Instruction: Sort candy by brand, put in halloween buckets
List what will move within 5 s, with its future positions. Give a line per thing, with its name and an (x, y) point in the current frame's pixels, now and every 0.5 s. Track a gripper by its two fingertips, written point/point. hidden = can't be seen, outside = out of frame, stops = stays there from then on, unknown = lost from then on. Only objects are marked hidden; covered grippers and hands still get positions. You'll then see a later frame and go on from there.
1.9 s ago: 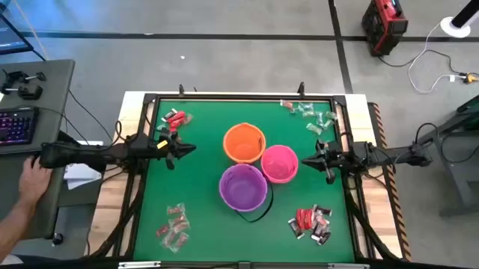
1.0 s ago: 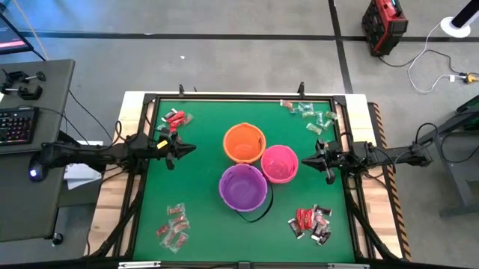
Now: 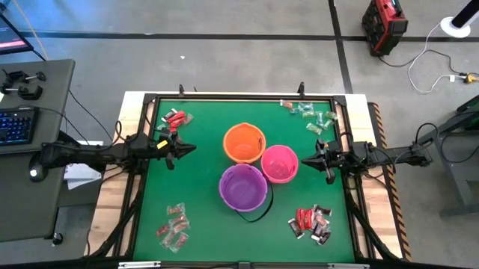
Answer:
clear-wrapped candy: (323, 145) (323, 145) (323, 145) hidden (323, 145) (323, 145) (323, 145) (323, 145) (323, 145) hidden (252, 135)
robot's right gripper: (302, 162)/(302, 162) (302, 162)/(302, 162) (302, 162)/(302, 162) (315, 133)/(315, 133) (303, 124)/(304, 123) (319, 142)/(327, 141) (321, 138)/(328, 140) (319, 140)/(324, 145) (321, 143)/(324, 144) (285, 119)/(286, 119) (250, 139)/(250, 138)

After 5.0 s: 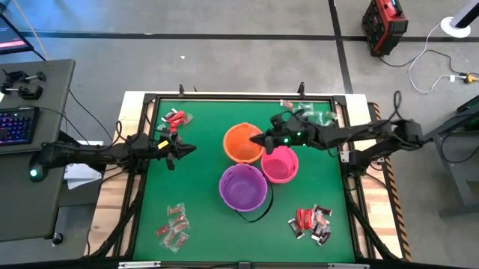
clear-wrapped candy: (252, 135) (245, 152) stops
robot's left gripper: (196, 149)/(196, 149) (196, 149)/(196, 149) (195, 146)/(195, 146) (184, 117)/(187, 118) (165, 130)/(174, 129) (161, 133)/(170, 129) (161, 135)/(166, 133) (178, 123)/(178, 123) (224, 133)/(224, 134) (240, 143)/(242, 148) (209, 151)/(212, 159)
robot's right gripper: (250, 139)/(250, 138) (243, 143)/(245, 137) (244, 106)/(249, 98) (248, 106)/(255, 97) (257, 117)/(264, 107) (259, 110)/(266, 101) (258, 110)/(266, 101) (257, 113)/(264, 104) (255, 110)/(262, 101) (258, 106)/(265, 97) (262, 106)/(269, 96)

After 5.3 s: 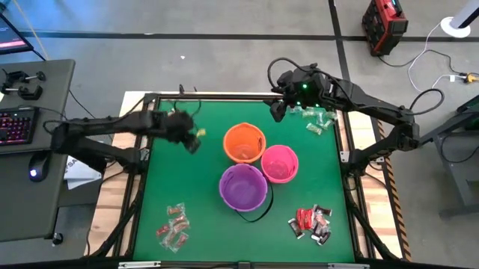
clear-wrapped candy: (321, 220) (321, 220) (321, 220) (321, 220) (322, 220) (323, 220) (327, 216) (260, 146) (247, 148) stops
robot's left gripper: (188, 133)/(195, 138) (193, 121)/(199, 125) (184, 112)/(190, 115) (186, 109)/(192, 113) (187, 110)/(192, 114) (187, 111)/(193, 115) (187, 110)/(192, 115) (188, 113)/(193, 117) (194, 120)/(198, 124) (191, 109)/(197, 111) (184, 114)/(190, 117)
robot's right gripper: (264, 101)/(271, 91) (296, 103)/(307, 99) (310, 140)/(320, 136) (321, 199)/(331, 192) (321, 222)/(332, 216) (319, 223)/(327, 218) (326, 212)/(327, 211) (255, 154)/(255, 154) (244, 146)/(249, 139) (251, 127)/(258, 118) (251, 128)/(258, 120)

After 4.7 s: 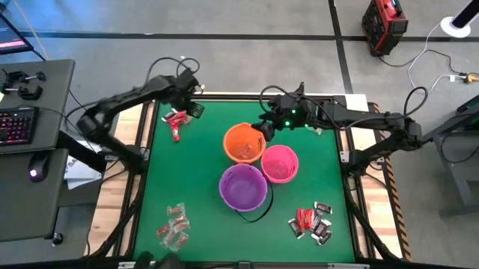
clear-wrapped candy: (186, 120) (186, 120) (186, 120) hidden (244, 146) (245, 152) stops
clear-wrapped candy: (314, 129) (314, 129) (314, 129) (314, 129) (314, 129) (314, 129) (314, 129) (314, 129) (307, 125) (278, 112) (263, 128)
robot's left gripper: (186, 109)/(192, 112) (187, 116)/(192, 118) (192, 117)/(193, 117) (221, 123)/(221, 123) (242, 134)/(244, 138) (221, 139)/(226, 146) (208, 144)/(213, 149) (208, 147)/(213, 151) (210, 144)/(213, 150) (195, 119)/(199, 126) (198, 134)/(200, 141)
robot's right gripper: (252, 126)/(259, 118) (252, 126)/(259, 119) (252, 126)/(259, 119) (261, 113)/(269, 105) (264, 113)/(272, 104) (283, 108)/(295, 104) (305, 118)/(317, 115) (307, 133)/(318, 130) (313, 128)/(314, 128) (269, 123)/(269, 123) (243, 142)/(248, 137)

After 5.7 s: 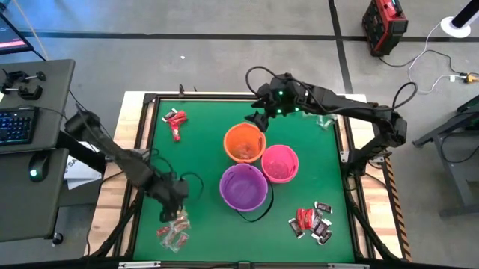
clear-wrapped candy: (176, 209) (179, 211) (183, 213) (210, 150) (242, 143) (242, 151) stops
clear-wrapped candy: (327, 124) (327, 124) (327, 124) (327, 124) (327, 124) (327, 124) (327, 124) hidden hidden (301, 118) (259, 126)
robot's left gripper: (178, 198)/(178, 209) (178, 201)/(180, 212) (179, 194)/(179, 196) (216, 142)/(216, 142) (243, 137)/(245, 141) (235, 137)/(239, 145) (220, 121)/(227, 129) (220, 123)/(226, 131) (214, 116)/(220, 125) (184, 92)/(191, 99) (187, 95)/(194, 103)
robot's right gripper: (246, 118)/(252, 108) (248, 118)/(255, 107) (248, 116)/(255, 105) (257, 100)/(266, 90) (263, 101)/(273, 91) (283, 112)/(294, 102) (313, 119)/(326, 123) (321, 123)/(331, 126) (329, 127)/(331, 128) (303, 104)/(303, 104) (256, 136)/(256, 136)

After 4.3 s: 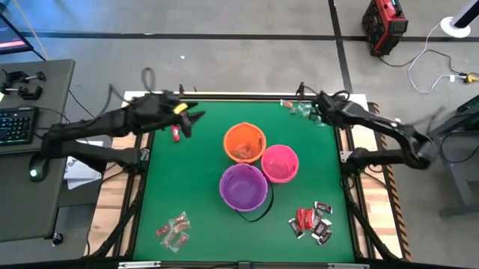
clear-wrapped candy: (320, 121) (272, 114) (245, 138) (244, 146) stops
clear-wrapped candy: (178, 219) (178, 219) (178, 219) (178, 219) hidden hidden hidden hidden (231, 146) (237, 148) (242, 149)
robot's left gripper: (198, 103)/(204, 111) (183, 92)/(190, 99) (192, 101)/(199, 109) (178, 165)/(182, 172) (176, 208)/(181, 217) (176, 212)/(181, 221) (178, 213)/(179, 214) (203, 170)/(203, 170) (242, 139)/(242, 140) (240, 143)/(242, 152) (226, 119)/(228, 127)
robot's right gripper: (327, 117)/(328, 117) (270, 118)/(270, 118) (245, 140)/(249, 136) (259, 135)/(265, 124) (265, 133)/(272, 122) (266, 129)/(273, 118) (266, 129)/(273, 118) (265, 119)/(273, 108) (266, 112)/(275, 103) (270, 111)/(281, 104) (284, 107)/(297, 107)

